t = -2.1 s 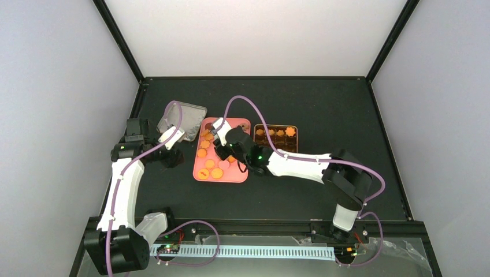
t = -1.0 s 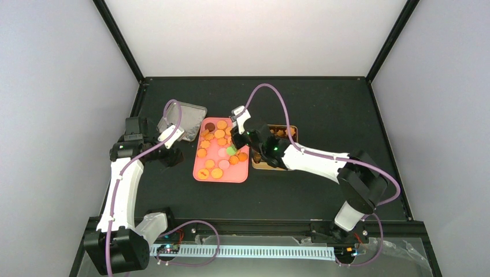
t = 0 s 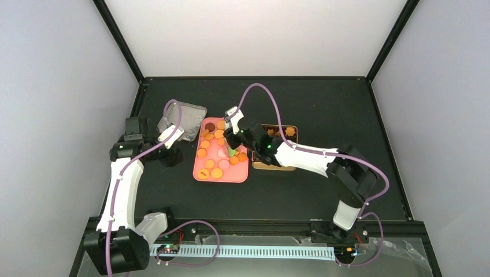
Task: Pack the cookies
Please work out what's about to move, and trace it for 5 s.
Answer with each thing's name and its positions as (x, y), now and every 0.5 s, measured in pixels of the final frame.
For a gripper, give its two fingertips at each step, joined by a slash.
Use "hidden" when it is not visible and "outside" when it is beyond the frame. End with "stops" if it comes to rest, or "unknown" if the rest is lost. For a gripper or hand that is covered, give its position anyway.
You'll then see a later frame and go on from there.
green round cookie: (232, 152) (233, 151) (242, 140) (261, 138) stops
white-handled tongs: (230, 137) (232, 136) (242, 125) (261, 120) (262, 121) (265, 119) (264, 119) (261, 120) (263, 118) (266, 116) (268, 116)
robot's right gripper: (222, 126)/(229, 122) (222, 124)/(227, 121) (236, 113)/(242, 110) (262, 107)/(268, 105) (258, 111)/(266, 108) (263, 107)/(268, 105) (262, 106)/(268, 104) (257, 108)/(263, 105) (259, 105)/(262, 104) (266, 102)/(268, 101) (266, 105)/(271, 104)

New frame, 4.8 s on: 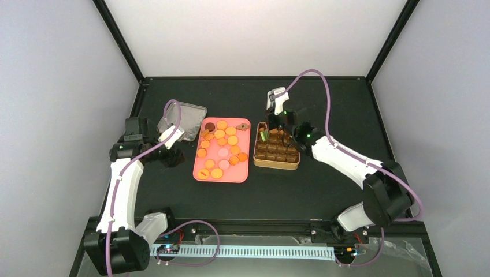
white-handled tongs: (268, 116) (268, 116) (267, 117) (267, 117) (267, 115) (267, 113) (262, 116) (245, 130) (233, 139) stops
robot's right gripper: (266, 103)/(268, 103) (267, 100)/(273, 98) (263, 105)/(268, 103) (264, 105)/(267, 104) (261, 107)/(264, 105) (261, 106)/(266, 104) (253, 109)/(260, 105) (230, 133)/(235, 128) (226, 128)/(232, 124) (225, 129)/(232, 123) (227, 135)/(233, 130)

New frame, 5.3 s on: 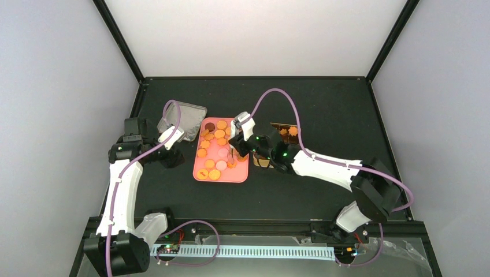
white-handled tongs: (233, 143) (230, 145) (229, 148) (229, 150) (230, 151) (251, 131) (239, 141) (229, 148) (228, 149) (230, 153) (230, 156)
robot's right gripper: (227, 133)/(233, 129) (224, 136)/(229, 132) (220, 140)/(225, 136) (222, 145)/(228, 140) (224, 144)/(229, 140) (246, 121)/(250, 118) (230, 138)/(233, 135) (221, 140)/(226, 135) (221, 141)/(226, 136) (223, 150)/(229, 144) (223, 152)/(231, 145)

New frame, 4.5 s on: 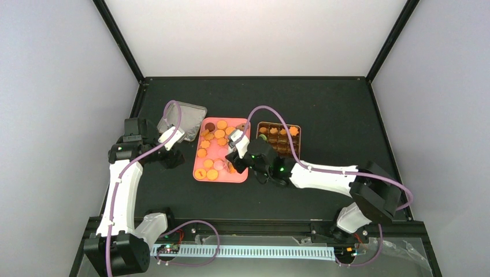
orange cookie: (233, 168) (231, 168) (230, 168) (230, 167) (241, 156) (257, 140) (269, 136) stops
white-handled tongs: (230, 153) (230, 156) (229, 153) (228, 152) (240, 141) (258, 126) (272, 120) stops
robot's right gripper: (223, 150)/(229, 144) (223, 152)/(230, 144) (221, 147)/(228, 139) (219, 143)/(223, 139) (222, 142)/(226, 138) (248, 113)/(253, 110) (271, 105)/(277, 103) (270, 105)/(275, 103) (270, 104)/(277, 101) (273, 97)/(277, 96) (274, 92)/(278, 90)

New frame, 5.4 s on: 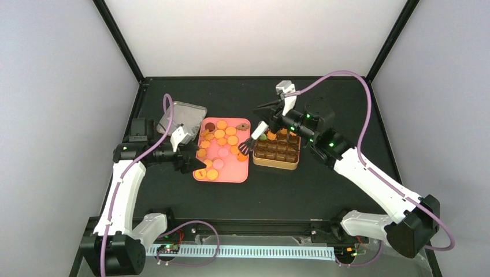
white-handled tongs: (258, 132) (236, 150) (231, 149) (228, 150) (226, 150) (226, 140) (225, 133) (225, 131) (226, 132) (225, 136) (224, 137)
robot's left gripper: (202, 139)/(208, 157) (216, 146)/(216, 163) (218, 159)/(217, 164) (220, 159)/(219, 167) (219, 164)/(219, 164) (219, 156)/(219, 156) (219, 151)/(219, 151) (219, 151)/(219, 151) (219, 151)/(219, 151) (218, 154)/(218, 154) (217, 157)/(217, 157)
robot's right gripper: (255, 101)/(258, 99) (229, 115)/(231, 113) (225, 114)/(227, 111) (221, 116)/(223, 113) (219, 118)/(224, 110) (240, 110)/(253, 100) (236, 124)/(242, 114) (220, 127)/(222, 118) (216, 127)/(216, 120) (215, 131)/(214, 124) (216, 133)/(214, 126)

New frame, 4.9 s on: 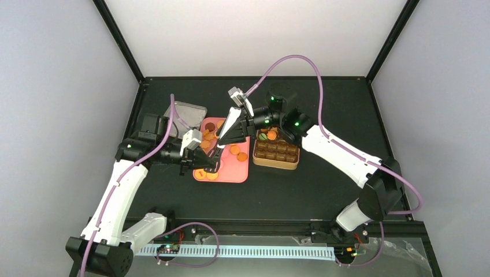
white-handled tongs: (224, 138) (225, 134) (235, 129) (255, 119) (261, 117) (265, 115) (272, 116) (268, 109) (269, 116) stops
robot's left gripper: (217, 157)/(217, 157) (217, 151)/(217, 151) (211, 135)/(215, 148) (189, 128)/(198, 137) (182, 131)/(191, 139) stops
robot's right gripper: (216, 133)/(214, 125) (216, 126)/(217, 120) (228, 119)/(232, 112) (251, 108)/(258, 103) (261, 95)/(269, 92) (263, 98)/(271, 95) (269, 106)/(276, 103) (265, 93)/(272, 91) (265, 104)/(271, 102) (270, 105)/(275, 103) (265, 103)/(270, 102)

